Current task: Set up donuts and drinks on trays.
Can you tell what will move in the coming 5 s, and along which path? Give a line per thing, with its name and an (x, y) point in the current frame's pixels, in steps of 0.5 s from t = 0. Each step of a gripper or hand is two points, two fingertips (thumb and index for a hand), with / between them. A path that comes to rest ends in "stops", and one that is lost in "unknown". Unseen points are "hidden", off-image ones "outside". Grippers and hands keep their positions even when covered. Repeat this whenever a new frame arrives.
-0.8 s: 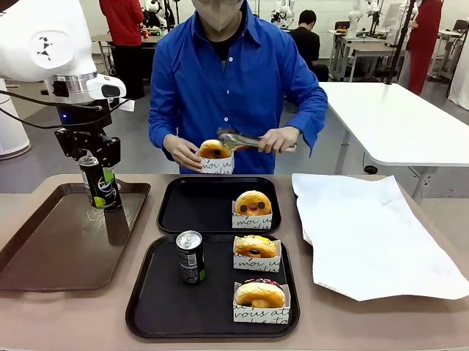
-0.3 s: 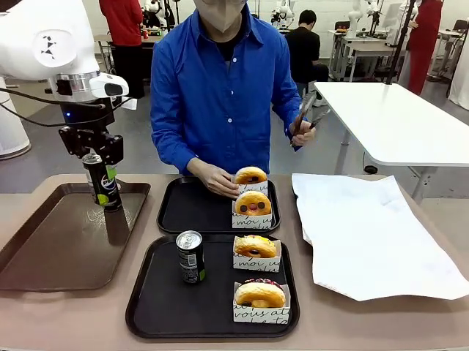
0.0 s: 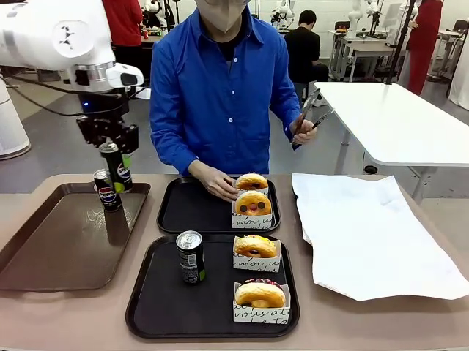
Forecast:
black and green Pepsi can: (116, 167) (151, 161) (136, 166) (152, 174) (164, 179) (169, 183) (174, 187) stops
metal tongs: (309, 119) (299, 119) (283, 116) (281, 116) (284, 119) (287, 122) (291, 124) (291, 124) (289, 124) stops
hand on the right: (294, 126)/(299, 134) (283, 127)/(287, 135) (269, 124)/(272, 131) (268, 124)/(270, 132) (271, 126)/(273, 134) (275, 128)/(278, 136) (278, 130)/(283, 138) (278, 129)/(283, 137) (277, 128)/(281, 136) stops
robot's left gripper: (127, 166)/(109, 162) (162, 160)/(145, 156) (147, 166)/(130, 163) (157, 171)/(142, 169) (178, 177)/(163, 175) (182, 186)/(168, 181) (184, 187)/(170, 182) (187, 189)/(169, 183) (187, 177)/(163, 170) (175, 178)/(148, 173) (171, 186)/(144, 180)

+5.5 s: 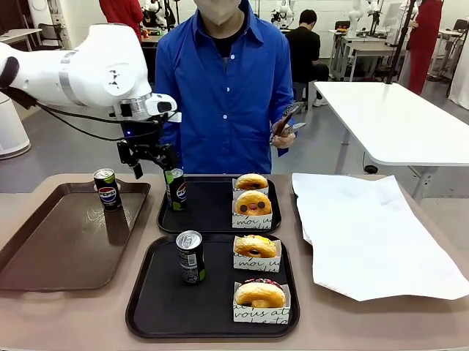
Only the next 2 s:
robot's left gripper: (169, 183)/(141, 179) (101, 158)/(78, 170) (44, 143)/(39, 172) (40, 161)/(44, 191) (20, 162)/(24, 192)

